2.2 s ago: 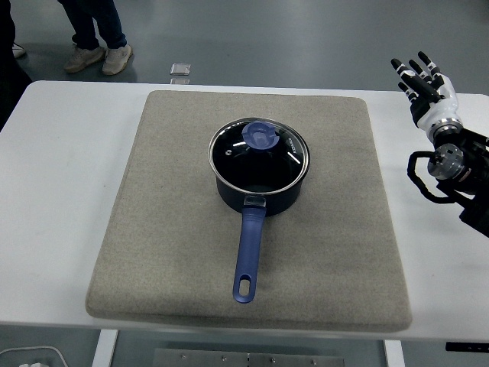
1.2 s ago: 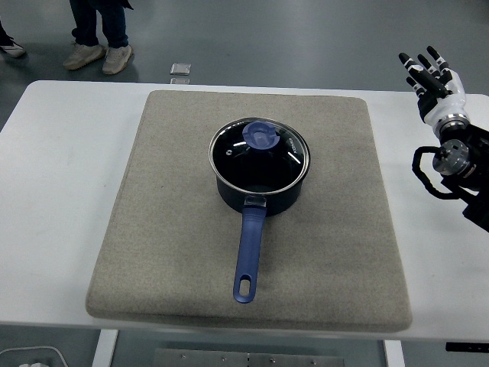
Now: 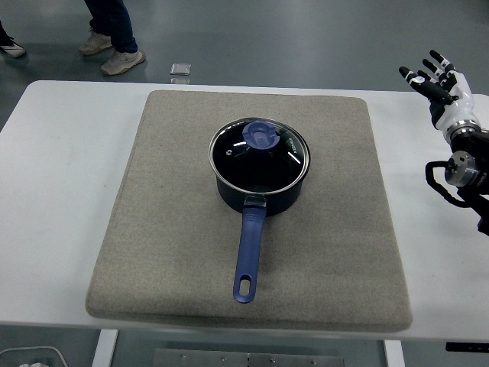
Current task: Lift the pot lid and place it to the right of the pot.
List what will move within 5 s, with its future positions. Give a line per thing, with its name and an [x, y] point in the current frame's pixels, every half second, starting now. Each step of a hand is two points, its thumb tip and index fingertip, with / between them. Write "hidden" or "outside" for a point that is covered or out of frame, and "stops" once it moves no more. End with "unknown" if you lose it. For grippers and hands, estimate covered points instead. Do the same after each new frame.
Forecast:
white and black robot hand: [401, 69]/[432, 52] [419, 61]/[450, 38] [443, 36]/[469, 11] [444, 11]/[462, 1] [420, 30]/[418, 8] [384, 79]/[352, 21] [373, 93]/[333, 40] [354, 109]/[307, 62] [337, 117]/[289, 70] [316, 135]/[268, 93] [298, 157]/[248, 120]

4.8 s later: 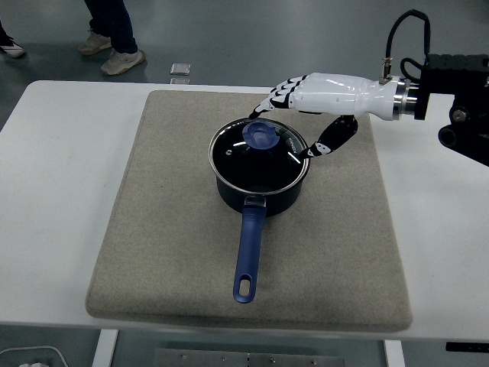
glass lid with blue knob: [259, 155] [259, 155] [259, 155] [259, 155] [259, 155] [260, 154] [264, 157] [266, 155] [270, 143] [295, 117] [335, 105]
white and black robot hand: [300, 156]/[250, 117] [296, 159]/[246, 124] [287, 154]/[229, 119] [283, 155]/[226, 121] [284, 156]/[231, 126] [286, 156]/[238, 130] [285, 155]/[241, 132] [287, 152]/[243, 132] [289, 139]/[246, 120] [304, 113]/[271, 97] [342, 100]/[313, 84]

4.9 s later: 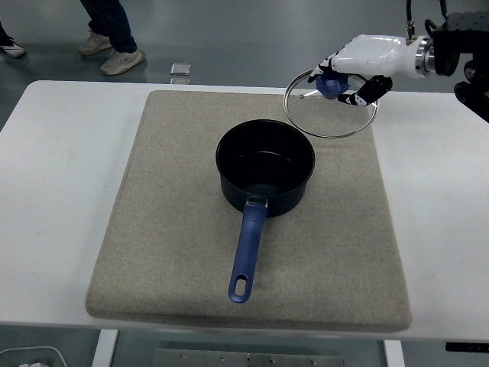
glass lid with blue knob: [331, 103] [356, 117] [388, 137] [401, 144] [378, 149] [364, 155] [354, 161] [351, 164] [347, 166] [344, 167] [343, 167]
white and black robot hand: [338, 98]/[309, 81] [361, 112]/[333, 96] [393, 132]/[366, 117] [406, 139]/[378, 124] [384, 145]/[357, 127] [371, 150]/[344, 132] [361, 157]/[335, 138] [356, 160]/[330, 141] [353, 164]/[328, 144] [358, 179]/[325, 140] [364, 174]/[330, 132]

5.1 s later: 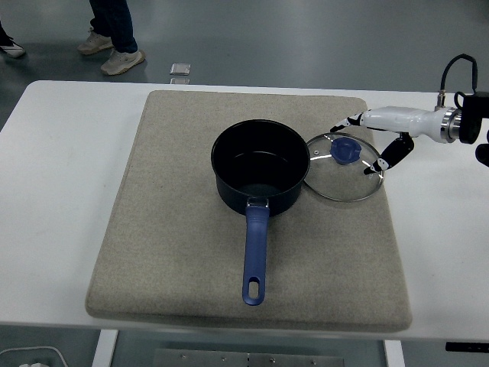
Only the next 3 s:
white and black robot hand: [364, 172]/[331, 131] [369, 145]/[337, 100] [360, 99]/[334, 43] outside outside [411, 17]/[439, 5] [415, 21]/[444, 13]

